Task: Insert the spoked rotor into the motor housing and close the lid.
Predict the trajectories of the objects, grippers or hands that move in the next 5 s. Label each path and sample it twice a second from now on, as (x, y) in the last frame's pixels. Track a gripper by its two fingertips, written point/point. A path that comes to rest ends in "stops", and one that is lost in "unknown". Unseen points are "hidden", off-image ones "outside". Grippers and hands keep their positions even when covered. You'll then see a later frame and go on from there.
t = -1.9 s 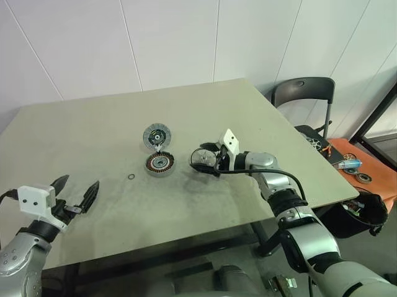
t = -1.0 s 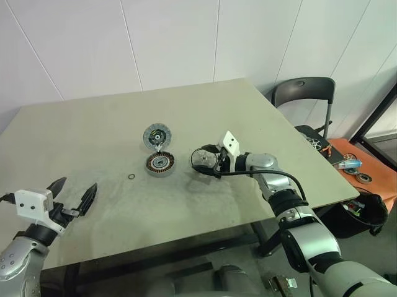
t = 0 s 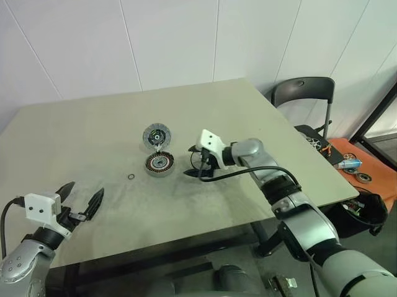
motor housing with copper coils: (160, 163) (160, 163) (160, 163) (158, 172) (157, 180) (158, 186) (161, 188) stops
round grey motor lid: (157, 137) (157, 137) (157, 137) (157, 144) (157, 151) (158, 155) (159, 157) (159, 157) (159, 157) (162, 157) (164, 157)
left gripper: (75, 182)/(104, 187) (78, 188)/(106, 194) (80, 194)/(108, 201) (81, 191)/(109, 198) (83, 187)/(111, 194) (85, 182)/(114, 190) (88, 176)/(117, 184) (90, 172)/(118, 178) (93, 167)/(120, 169) (104, 167)/(130, 168) (120, 166)/(145, 166)
right gripper: (188, 150)/(183, 173) (170, 161)/(175, 182) (155, 169)/(169, 189) (156, 175)/(168, 190) (156, 181)/(167, 192) (159, 185)/(169, 195) (164, 188)/(172, 199) (170, 178)/(176, 196) (179, 158)/(180, 182) (184, 151)/(182, 177) (185, 150)/(183, 176)

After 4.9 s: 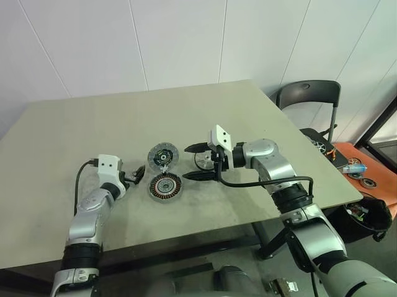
small metal ring: (136, 174) (136, 174) (136, 174) hidden hidden (156, 177) (164, 177) (165, 180) (167, 182) stops
left gripper: (119, 165)/(145, 165) (123, 170)/(148, 171) (129, 171)/(144, 172) (133, 173)/(141, 175) (139, 177)/(142, 179) (155, 174)/(158, 178) (163, 174)/(165, 178) (163, 177)/(165, 181) (165, 178)/(167, 182) (163, 174)/(168, 181) (160, 165)/(169, 178)
right gripper: (184, 150)/(182, 176) (187, 149)/(184, 175) (187, 148)/(184, 174) (188, 147)/(185, 173) (192, 149)/(189, 174) (203, 156)/(201, 179) (204, 159)/(201, 183) (200, 161)/(198, 185) (199, 161)/(196, 185) (197, 160)/(194, 184) (195, 158)/(192, 183)

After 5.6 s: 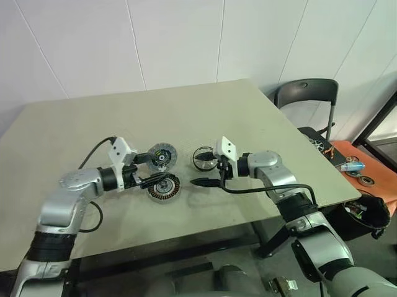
left gripper: (155, 155)/(170, 174) (98, 177)/(120, 189) (83, 185)/(108, 194) (83, 184)/(108, 192) (84, 183)/(109, 191) (85, 183)/(111, 191) (85, 183)/(111, 190) (84, 182)/(110, 189) (91, 184)/(116, 195) (96, 184)/(119, 197) (96, 183)/(120, 196)
right gripper: (194, 157)/(190, 181) (165, 171)/(167, 179) (158, 181)/(161, 184) (158, 183)/(161, 186) (159, 184)/(161, 187) (159, 183)/(162, 186) (155, 169)/(157, 172) (188, 147)/(186, 152) (209, 146)/(217, 154) (207, 149)/(218, 160) (205, 154)/(215, 163)

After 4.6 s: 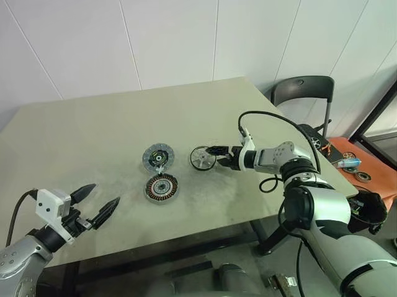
spoked rotor: (203, 158) (202, 161) (199, 164) (195, 169) (177, 176) (160, 182) (155, 184) (158, 184) (159, 186) stops
left gripper: (96, 184)/(120, 197) (96, 183)/(120, 196) (96, 182)/(120, 194) (96, 181)/(120, 193) (95, 182)/(119, 195) (94, 184)/(117, 197) (90, 187)/(114, 199) (88, 186)/(113, 199) (90, 185)/(115, 197) (92, 183)/(117, 195) (94, 181)/(118, 194)
right gripper: (205, 150)/(216, 161) (205, 155)/(214, 164) (204, 161)/(210, 167) (200, 168)/(205, 173) (183, 174)/(187, 179) (165, 180)/(170, 185) (160, 181)/(165, 186) (161, 180)/(167, 186) (162, 177)/(173, 185) (166, 175)/(175, 183) (158, 175)/(156, 184)

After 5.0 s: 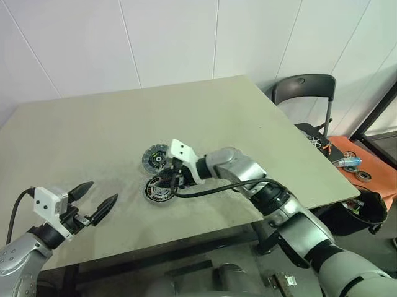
motor housing with copper coils: (162, 189) (162, 189) (162, 189) (162, 189) (162, 189) (162, 189) (160, 187) (158, 184) (155, 182) stops
round grey motor lid: (159, 158) (159, 158) (159, 158) (159, 158) (159, 158) (159, 158) hidden hidden hidden hidden (172, 162)
spoked rotor: (161, 188) (161, 188) (161, 188) (161, 188) (161, 188) (161, 188) (159, 186) (157, 182) (155, 180) stops
left gripper: (94, 181)/(118, 194) (100, 178)/(125, 190) (102, 179)/(127, 190) (103, 189)/(128, 201) (101, 195)/(126, 206) (96, 198)/(121, 209) (96, 198)/(121, 208) (97, 197)/(121, 208) (97, 196)/(122, 206) (98, 193)/(122, 203) (98, 190)/(123, 200)
right gripper: (158, 175)/(156, 184) (151, 180)/(159, 187) (158, 185)/(164, 195) (169, 172)/(178, 183) (168, 176)/(180, 186) (170, 178)/(179, 186) (167, 179)/(173, 186) (161, 178)/(168, 186) (158, 167)/(162, 177) (158, 119)/(155, 134) (158, 70)/(148, 90)

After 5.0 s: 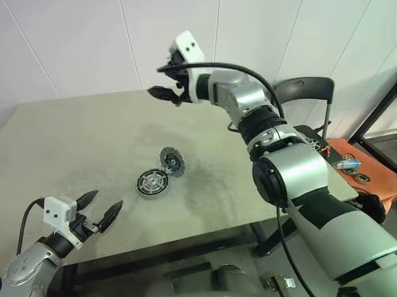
round grey motor lid: (172, 162) (167, 167) (161, 172) (154, 178) (153, 184) (153, 183) (153, 183) (153, 183) (153, 183) (154, 181) (155, 178)
left gripper: (98, 190)/(123, 200) (98, 191)/(123, 201) (98, 192)/(122, 202) (98, 193)/(122, 204) (99, 196)/(123, 207) (100, 203)/(124, 215) (98, 206)/(122, 220) (93, 212)/(115, 227) (91, 211)/(114, 226) (92, 210)/(115, 224) (98, 206)/(121, 220)
right gripper: (158, 70)/(148, 90) (164, 110)/(162, 122) (158, 141)/(159, 150) (152, 172)/(156, 178) (147, 175)/(155, 183) (148, 169)/(154, 179) (154, 169)/(151, 187) (153, 171)/(151, 193) (153, 171)/(149, 193) (154, 170)/(149, 188) (155, 166)/(150, 183)

